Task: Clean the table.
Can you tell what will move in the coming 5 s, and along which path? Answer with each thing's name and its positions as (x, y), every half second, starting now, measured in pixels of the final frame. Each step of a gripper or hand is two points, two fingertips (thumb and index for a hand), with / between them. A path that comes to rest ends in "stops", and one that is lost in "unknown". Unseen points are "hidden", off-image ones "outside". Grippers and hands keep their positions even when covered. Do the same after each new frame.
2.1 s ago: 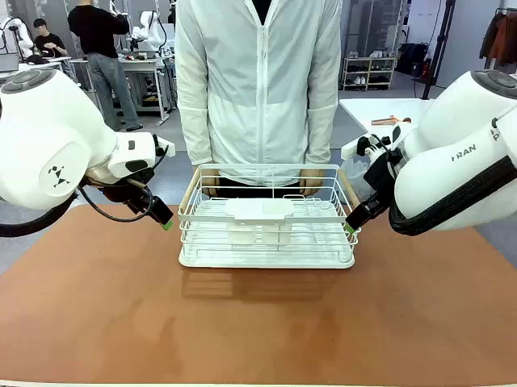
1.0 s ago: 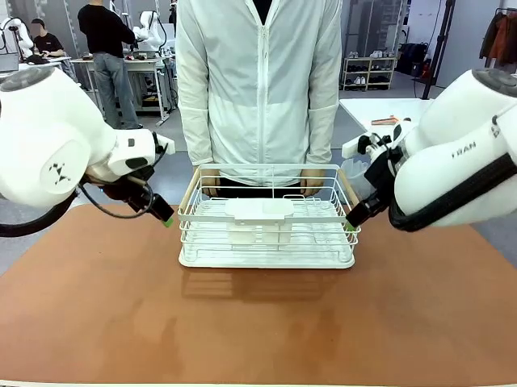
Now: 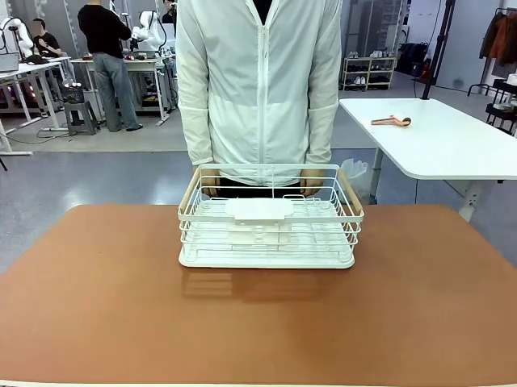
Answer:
lint roller with pink handle: (393, 120) (393, 120) (393, 120) (393, 120) (393, 120) (393, 120) (393, 120) (393, 120) (395, 101) (329, 110) (242, 117)
hand on the left: (217, 189)/(213, 197) (217, 189)/(213, 197) (217, 190)/(213, 198) (219, 193)/(214, 201) (222, 198)/(216, 206) (225, 194)/(220, 202) (279, 174)/(272, 181) (300, 162)/(294, 168) (295, 155)/(290, 162) (299, 117)/(294, 124) (244, 109)/(242, 119)
hand on the right: (301, 189)/(305, 196) (301, 189)/(305, 196) (300, 184)/(303, 192) (294, 174)/(298, 181) (285, 160)/(290, 167) (313, 151)/(319, 157) (362, 120)/(369, 122) (378, 119)/(386, 119) (390, 105)/(390, 110) (332, 105)/(337, 116) (253, 107)/(252, 116)

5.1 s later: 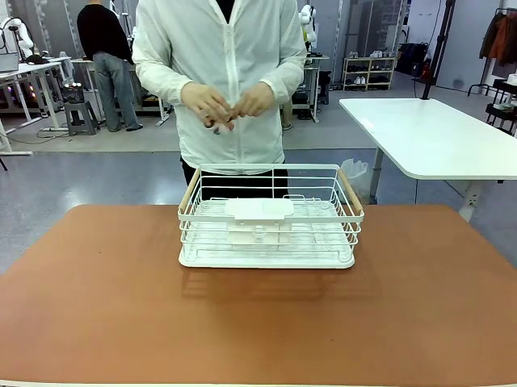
lint roller with pink handle: (224, 118) (195, 125) (167, 132) (152, 135) (158, 131) (153, 130) (150, 134) (149, 137) (150, 139) stops
hand on the left: (230, 109)/(229, 120) (199, 118)/(201, 128) (169, 126)/(173, 136) (152, 129)/(158, 140) (156, 124)/(162, 136) (151, 125)/(157, 136) (148, 128)/(155, 139) (148, 130)/(154, 142) (148, 133)/(155, 145) stops
hand on the right: (238, 107)/(234, 115) (272, 137)/(272, 145) (307, 167)/(310, 175) (327, 185)/(330, 194) (323, 185)/(322, 195) (311, 187)/(313, 196) (307, 188)/(307, 196) stops
robot's left gripper: outside outside outside outside outside outside outside (50, 85)/(46, 133) (96, 105)/(89, 149) (120, 118)/(111, 160) (131, 124)/(123, 164)

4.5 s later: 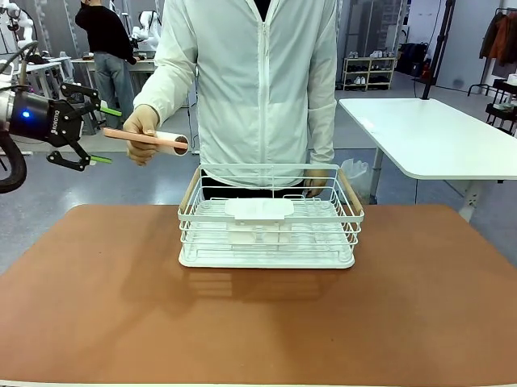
white wire dish rack: (269, 219) (269, 219) (269, 219) (269, 219) (269, 219) (269, 219) (269, 219) (269, 216) (270, 212) (271, 199) (279, 168)
hand on the left: (150, 134)/(157, 146) (149, 135)/(155, 147) (148, 137)/(154, 149) (144, 137)/(152, 152) (135, 136)/(148, 159) (160, 163)/(169, 178) (185, 183)/(185, 195) (196, 183)/(185, 198) (205, 183)/(186, 195) (206, 175)/(188, 185) (213, 152)/(198, 168)
hand on the right: (306, 189)/(306, 198) (306, 189)/(306, 198) (306, 189)/(306, 198) (306, 189)/(306, 198) (304, 189)/(306, 198) (302, 188)/(305, 197) (321, 182)/(328, 193) (336, 177)/(347, 191) (336, 178)/(352, 191) (328, 173)/(349, 182) (331, 150)/(351, 162)
robot's left gripper: (120, 118)/(111, 160) (131, 124)/(123, 164) (136, 128)/(131, 153) (135, 137)/(134, 143) stops

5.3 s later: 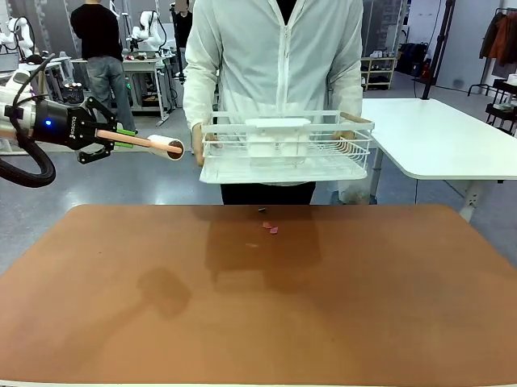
lint roller with pink handle: (145, 143) (145, 143) (144, 140) (145, 158) (161, 170) (168, 175) (177, 180) (200, 188) (224, 191) (235, 199) (247, 207)
white wire dish rack: (285, 148) (279, 135) (233, 131) (217, 131) (240, 130) (251, 130) (254, 133) (252, 133) stops
hand on the left: (216, 139)/(203, 163) (217, 132)/(203, 148) (183, 125)/(170, 135) (170, 125)/(159, 135) (192, 122)/(182, 132) (204, 123)/(195, 132) (212, 127)/(200, 135) (208, 127)/(198, 135) (204, 129)/(194, 136) stops
hand on the right: (334, 135)/(351, 152) (334, 128)/(348, 143) (284, 128)/(295, 136) (275, 125)/(281, 135) (290, 124)/(299, 133) (300, 124)/(309, 133) (303, 128)/(313, 135) (299, 129)/(310, 136) (294, 130)/(305, 137) stops
robot's left gripper: (133, 136)/(132, 145) (133, 136)/(132, 145) (132, 133)/(130, 141) (140, 145)/(134, 149) (159, 160)/(153, 164) (161, 162)/(155, 166) (170, 167)/(165, 171) (196, 176)/(191, 180) (218, 180)/(213, 184) (224, 193)/(219, 197) (231, 201)/(226, 205)

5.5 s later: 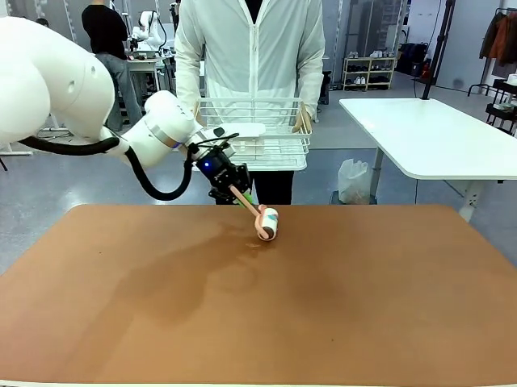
lint roller with pink handle: (258, 215) (257, 201) (255, 187) (253, 173) (222, 181) (222, 184) (223, 192) (225, 198) (233, 198) (260, 200) (273, 193)
orange paper scrap: hidden hidden hidden (267, 173) (236, 181) (234, 187) (234, 194) (235, 202) hidden (275, 199) hidden
pink paper scrap: hidden hidden hidden (270, 176) (237, 185) (235, 189) (235, 196) (236, 204) hidden (275, 202) hidden
robot's left gripper: (253, 204)/(248, 208) (287, 205)/(281, 209) (288, 192)/(283, 196) (246, 161)/(241, 166) (217, 169)/(212, 173) (217, 173)/(212, 175) (220, 179)/(214, 182) (222, 186)/(216, 189) (230, 187)/(224, 190) (259, 190)/(254, 192) (274, 190)/(268, 193)

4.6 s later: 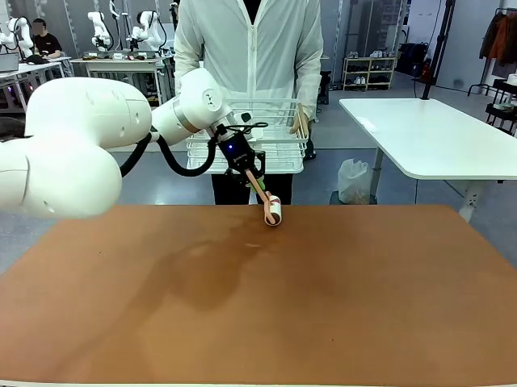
lint roller with pink handle: (266, 201) (275, 191) (276, 177) (246, 147) (207, 121) (148, 115) (84, 163) (54, 224) (56, 216) stops
white wire dish rack: (246, 138) (247, 138) (247, 138) (247, 138) (246, 139) (244, 139) (243, 140) (240, 141) (237, 142) (234, 144) (235, 148)
pink paper scrap: (275, 202) hidden hidden hidden hidden hidden (107, 183) (82, 241) (83, 232) stops
hand on the left: (200, 132)/(191, 139) (201, 133)/(191, 139) (201, 133)/(190, 139) (199, 133)/(188, 139) (198, 133)/(187, 140) (196, 133)/(185, 140) (194, 134)/(183, 141) (193, 136)/(180, 142) (190, 137)/(178, 144) (185, 141)/(174, 150) (177, 148)/(169, 160)
hand on the right: (291, 132)/(303, 139) (291, 132)/(303, 139) (292, 132)/(304, 140) (292, 133)/(305, 140) (292, 133)/(305, 140) (291, 134)/(303, 140) (290, 134)/(302, 141) (288, 135)/(300, 142) (285, 135)/(298, 143) (283, 135)/(295, 143) (279, 135)/(293, 142)
robot's left gripper: (264, 190)/(258, 193) (274, 190)/(269, 193) (279, 161)/(273, 164) (257, 130)/(251, 134) (202, 103)/(196, 106) (148, 95)/(141, 97) (65, 158)/(55, 159) (49, 204)/(38, 206) (50, 196)/(40, 197) stops

